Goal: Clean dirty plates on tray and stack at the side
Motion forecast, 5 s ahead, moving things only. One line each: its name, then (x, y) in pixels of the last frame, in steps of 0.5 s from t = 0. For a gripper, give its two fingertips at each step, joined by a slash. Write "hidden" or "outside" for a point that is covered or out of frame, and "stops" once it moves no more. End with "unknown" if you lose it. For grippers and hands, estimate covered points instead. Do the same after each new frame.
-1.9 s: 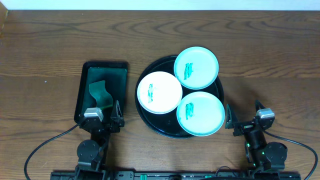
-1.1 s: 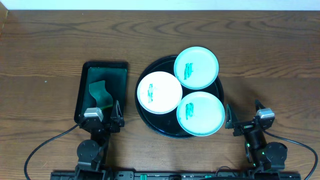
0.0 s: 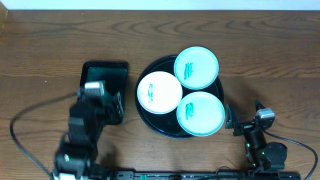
robot's left gripper: (96, 94)/(118, 93) (96, 85)/(120, 84) (96, 89)/(119, 88) (97, 86)/(120, 85) (97, 86)/(120, 85) (97, 85)/(120, 85) (97, 85)/(120, 84) (97, 85)/(120, 84) (97, 85)/(120, 84) (97, 85)/(119, 84) (88, 82)/(104, 80)
robot's right gripper: (229, 104)/(254, 101) (229, 104)/(254, 100) (218, 111)/(240, 101) (206, 122)/(220, 109) (173, 103)/(191, 93) (167, 88)/(186, 78) (168, 97)/(189, 92) (169, 92)/(187, 90) (170, 93)/(184, 92) (177, 93)/(177, 93) (177, 93)/(177, 93)

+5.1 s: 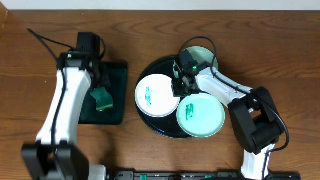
green sponge: (101, 96) (101, 96) (99, 95) (99, 95) (99, 94) (99, 94) (99, 94) (103, 87) (101, 69) (95, 44) (94, 44)
robot's left gripper: (88, 83)/(103, 80) (99, 96)/(109, 94) (98, 95)/(108, 92) (91, 85)/(104, 81) (92, 89)/(103, 85) (97, 91)/(106, 87) (101, 92)/(102, 92) (104, 92)/(105, 92) (98, 64)/(99, 63) (95, 51)/(97, 51) (94, 51)/(96, 50)

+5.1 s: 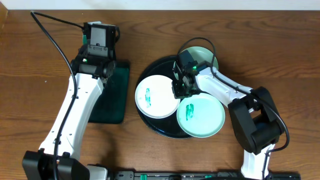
green sponge: (94, 44) (92, 45) (103, 85) (112, 88) (127, 91) (146, 93) (158, 97) (151, 96) (148, 96) (159, 96) (143, 93)
robot's left gripper: (93, 51)/(95, 50) (92, 54)/(93, 54) (103, 85)/(104, 85) (106, 87)/(107, 87) (138, 87)/(139, 87) (148, 91)/(149, 91) (163, 95)/(164, 95) (153, 95)/(154, 95) (151, 94)/(152, 94) (165, 94)/(167, 94) (140, 93)/(141, 93)

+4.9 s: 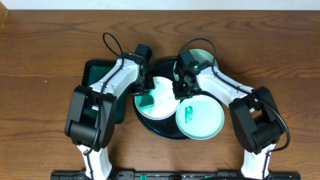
green sponge: (145, 94) (137, 89) (120, 87) (109, 89) (106, 90) (106, 91) stops
white plate: (157, 98) (155, 99) (155, 101) (158, 95) (161, 88) (164, 82) (167, 75) (164, 78) (162, 80) (159, 82) (179, 66)
robot's left gripper: (143, 93)/(144, 93) (136, 91)/(137, 91) (118, 83)/(120, 83) (102, 85)/(103, 84) (105, 89)/(106, 89) (104, 89)/(105, 89) stops
robot's right gripper: (178, 96)/(178, 96) (175, 96)/(175, 96) (176, 96)/(176, 96) (177, 81)/(177, 81) (176, 72)/(176, 72) (175, 63)/(175, 63) (170, 66)/(170, 66) (165, 71)/(165, 71) (167, 76)/(167, 76) (171, 80)/(171, 80) (204, 61)/(204, 61)

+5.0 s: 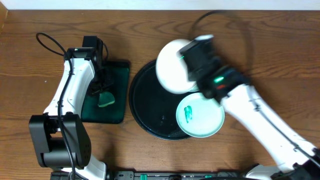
white plate: (179, 66) (255, 48) (261, 66) (259, 70) stops
mint green plate: (200, 115) (200, 115) (200, 115) (200, 115) (200, 115) (200, 115) (200, 115) (201, 114) (199, 114) (188, 111) (179, 107)
robot's right gripper: (204, 61)/(204, 61) (281, 59)/(281, 59) (282, 75)/(282, 75) (276, 77)/(282, 82) (248, 61)/(257, 63) (222, 99)/(230, 101) (220, 117)/(225, 118) (220, 119)/(223, 119) (219, 116)/(222, 116) (213, 112)/(213, 112) (197, 100)/(197, 100)

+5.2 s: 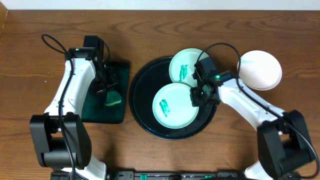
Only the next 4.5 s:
green sponge: (110, 93) (127, 96) (143, 100) (158, 103) (167, 105) (169, 107) (156, 100) (155, 89) (154, 87) (152, 86)
mint green plate: (175, 105) (174, 107) (172, 109) (170, 111) (170, 111) (168, 111) (165, 107) (159, 96) (158, 94) (156, 93)
mint green plate: (191, 69) (192, 69) (192, 69) (192, 69) (192, 70) (193, 70) (194, 70) (199, 70) (199, 71) (198, 69)
round black tray: (174, 98) (174, 98) (174, 98) (174, 98) (174, 98) (175, 98) (172, 95) (171, 87) (171, 86) (169, 85)
robot's left gripper: (109, 89)/(110, 89) (128, 88)/(130, 87) (151, 92)/(152, 92) (159, 101)/(160, 101) (178, 103)/(179, 103) (167, 105)/(168, 105) (155, 98)/(156, 98) (153, 82)/(154, 82) stops
robot's right gripper: (196, 101)/(196, 101) (191, 106)/(191, 106) (191, 106)/(191, 106) (191, 107)/(191, 107) (191, 107)/(191, 107) (190, 109)/(190, 109) (187, 109)/(187, 109) (190, 111)/(190, 111) (181, 105)/(186, 104) (178, 100)/(184, 99)

